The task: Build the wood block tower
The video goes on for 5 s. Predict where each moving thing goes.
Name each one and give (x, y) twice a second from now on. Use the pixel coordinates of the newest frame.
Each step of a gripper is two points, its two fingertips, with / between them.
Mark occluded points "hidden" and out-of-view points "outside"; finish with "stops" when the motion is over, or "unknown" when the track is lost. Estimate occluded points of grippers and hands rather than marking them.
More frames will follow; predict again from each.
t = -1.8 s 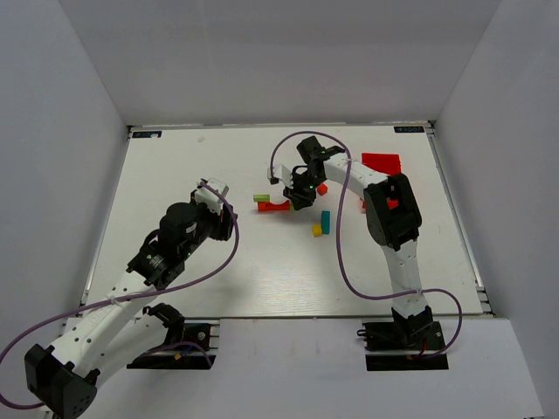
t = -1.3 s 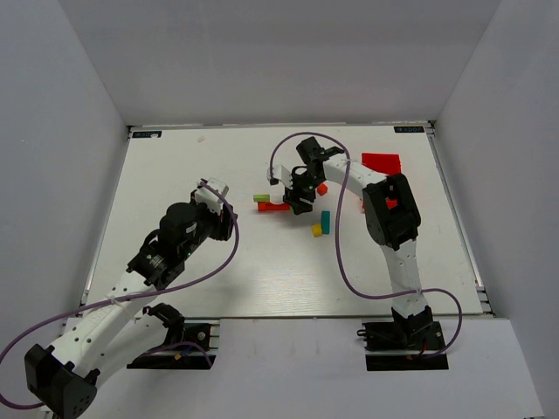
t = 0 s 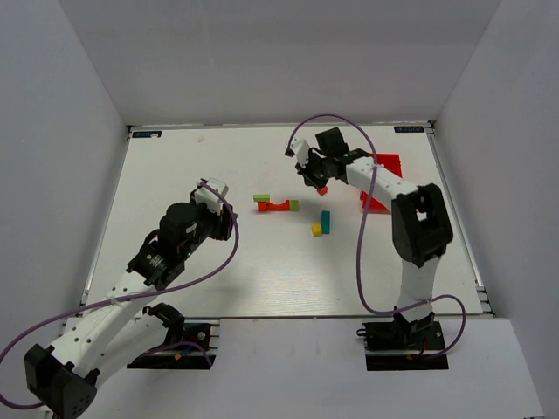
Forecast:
robot's right gripper: (306, 184)/(306, 184) (305, 201)/(305, 201) (303, 204)/(303, 204) (302, 204)/(302, 204) (301, 205)/(301, 205) (300, 205)/(300, 205) (300, 205)/(300, 205) (300, 204)/(300, 204) (299, 205)/(299, 205) (304, 205)/(304, 205) (319, 217)/(322, 196)

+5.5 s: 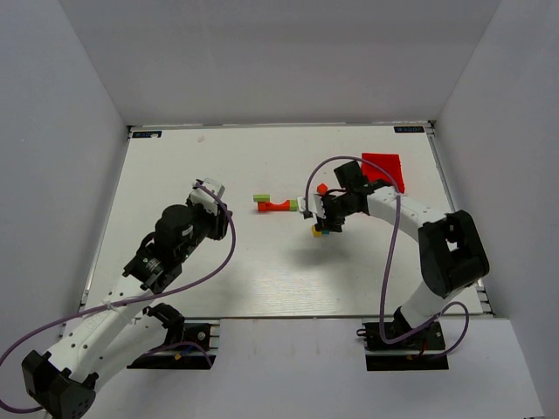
small yellow cube: (317, 230) (317, 230) (313, 225) (305, 211) (298, 197) (295, 199) stops
robot's right gripper: (318, 230)/(314, 213) (317, 232)/(313, 215) (315, 225)/(314, 220) (307, 214)/(307, 208) (296, 194)/(296, 188) (294, 200)/(294, 194) stops

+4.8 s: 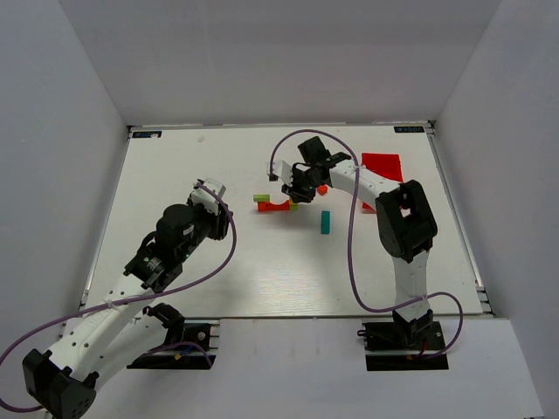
robot's right gripper: (294, 201)/(294, 195) (294, 201)/(295, 195) (294, 203)/(295, 194) (293, 210)/(296, 188) (302, 199)/(306, 175) (316, 174)/(320, 168) (317, 187)/(328, 174) (321, 190)/(329, 179) (322, 194)/(329, 182) (323, 195)/(328, 187) (321, 191)/(323, 186)

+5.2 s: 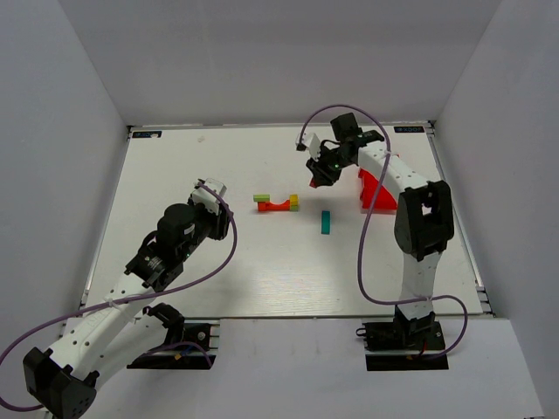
small red cube: (314, 182) (300, 194) (297, 194) (294, 196) (294, 196) (294, 196) (294, 196) (294, 196) (294, 196) hidden hidden
robot's right gripper: (315, 185)/(317, 179) (299, 195)/(299, 190) (297, 196)/(297, 190) (296, 196)/(295, 190) (297, 197)/(296, 191) (295, 198)/(294, 192) (295, 199)/(294, 193) (295, 199)/(294, 193) (295, 199)/(294, 193) (296, 202)/(294, 190) (296, 206)/(293, 183)

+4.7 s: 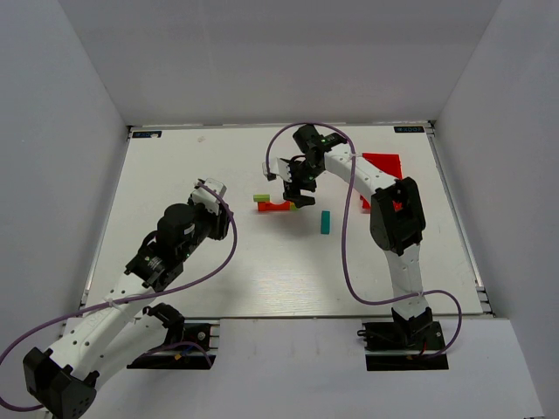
teal rectangular block: (326, 223) (326, 223) (326, 223) (326, 223) (327, 223) (329, 223) (330, 223) (317, 204) (299, 178) (297, 184) (295, 189)
robot's right gripper: (297, 207)/(293, 184) (301, 207)/(299, 183) (318, 199)/(318, 199) (316, 220)/(327, 215) (324, 221)/(335, 217) (324, 223)/(333, 220) (326, 225)/(332, 222) (321, 211)/(325, 205) (299, 180)/(299, 173) (298, 189)/(298, 182) (295, 194)/(295, 187)

